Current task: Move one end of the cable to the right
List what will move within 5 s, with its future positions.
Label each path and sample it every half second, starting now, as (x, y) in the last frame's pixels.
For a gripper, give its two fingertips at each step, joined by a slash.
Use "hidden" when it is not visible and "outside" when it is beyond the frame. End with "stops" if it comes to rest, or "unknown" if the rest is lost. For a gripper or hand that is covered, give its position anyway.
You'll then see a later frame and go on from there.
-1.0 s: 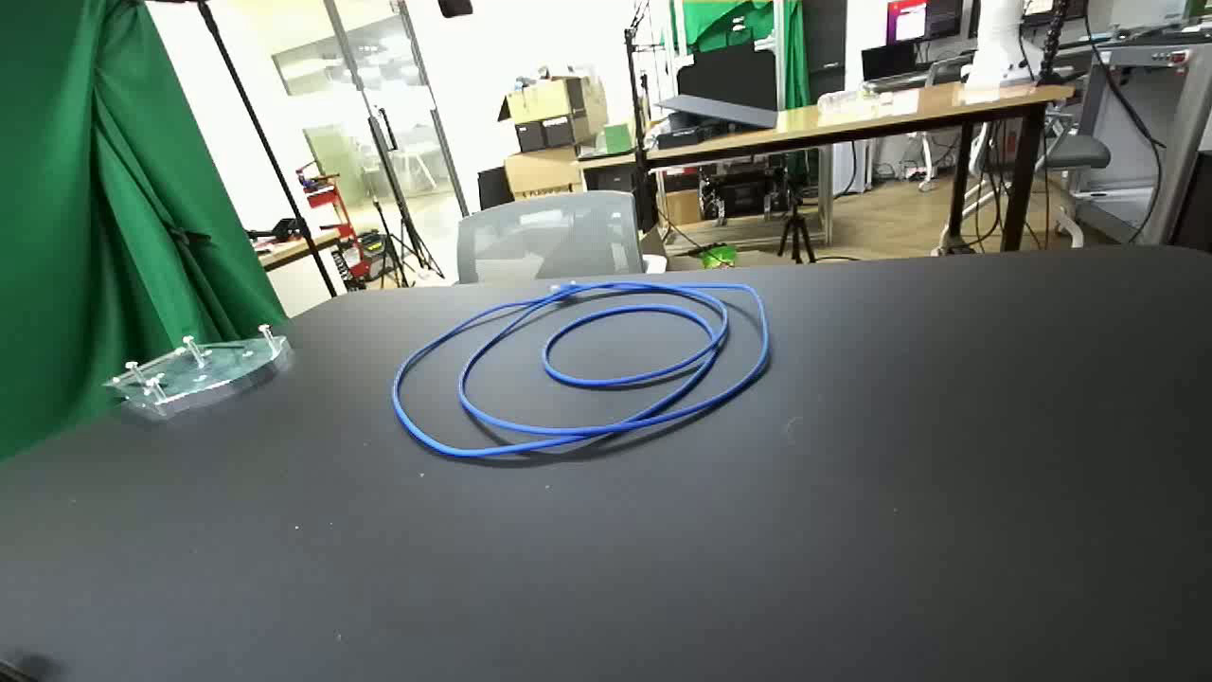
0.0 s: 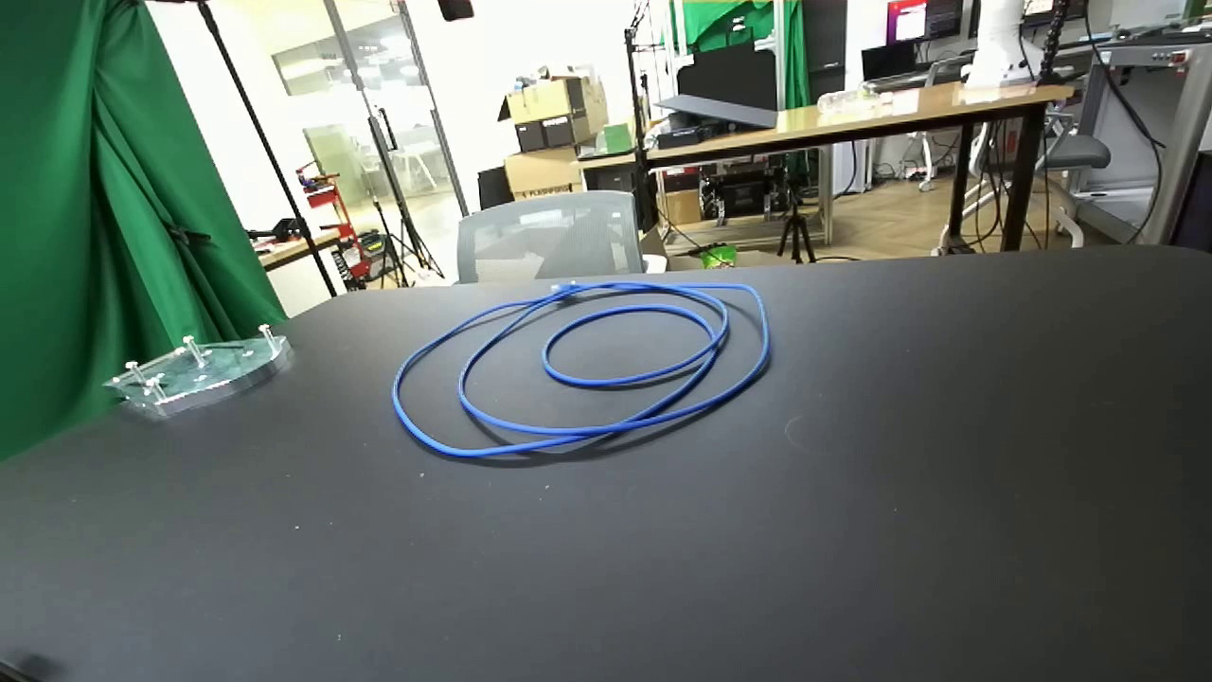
gripper: outside/(471, 14) (721, 13)/(566, 54) (749, 96)/(629, 113) (751, 115)/(634, 130) (804, 184)/(695, 203) (817, 228)/(720, 249) (822, 238)/(734, 257) (817, 275)/(732, 285) (819, 285)/(735, 294) (814, 306)/(735, 314) (797, 322)/(752, 327)

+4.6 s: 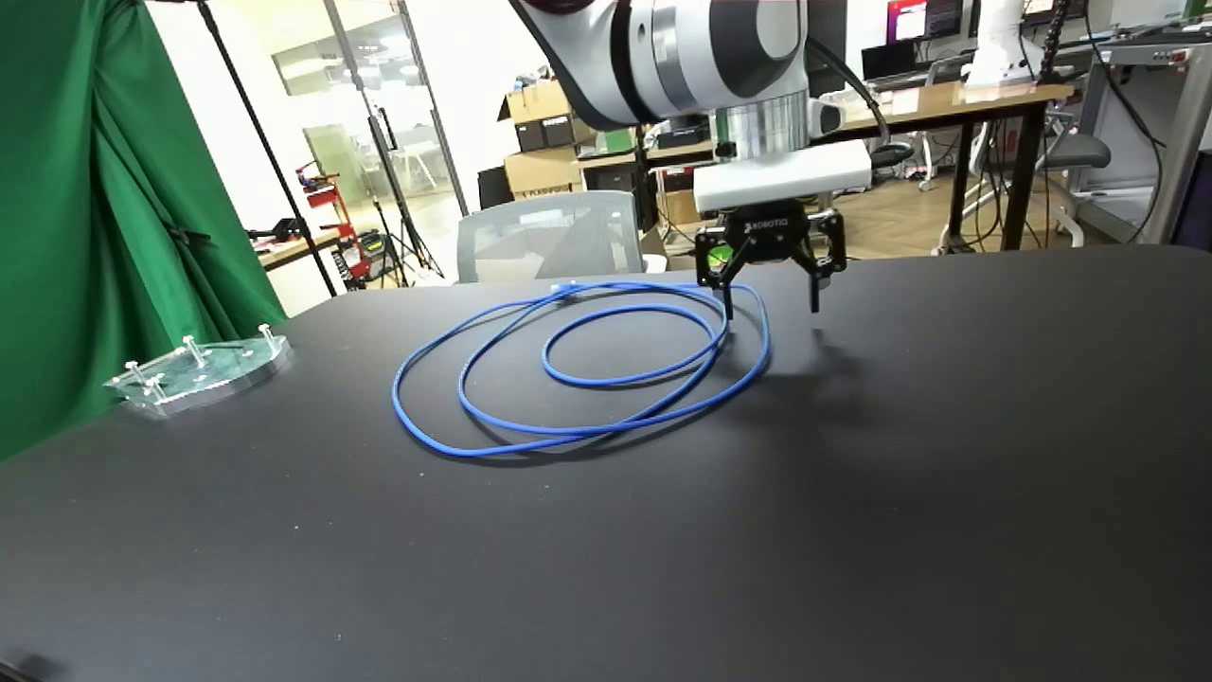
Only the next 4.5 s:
blue ethernet cable: (581, 368) (587, 368) (593, 368) (600, 356) (631, 350) (665, 358) (669, 359) (644, 356) stops
gripper: (811, 313)/(735, 320) (794, 324)/(758, 328) (794, 323)/(788, 324) (814, 284)/(808, 283) (887, 266)/(880, 263) (969, 341)/(963, 336) (866, 375)/(865, 369) (738, 369)/(736, 343) (627, 305)/(612, 253) (735, 10)/(641, 65)

